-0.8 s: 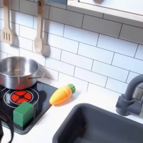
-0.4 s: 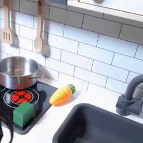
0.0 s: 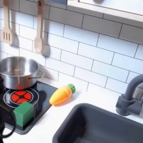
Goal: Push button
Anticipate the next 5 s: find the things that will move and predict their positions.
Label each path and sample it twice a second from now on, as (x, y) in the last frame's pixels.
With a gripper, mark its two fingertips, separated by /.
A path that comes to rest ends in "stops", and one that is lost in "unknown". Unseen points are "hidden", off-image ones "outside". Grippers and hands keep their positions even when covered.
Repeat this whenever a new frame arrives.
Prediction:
black robot gripper: outside outside outside (8, 60)/(7, 66) (11, 34)/(10, 40) (10, 16)/(9, 22) (10, 4)/(9, 10) outside outside outside outside

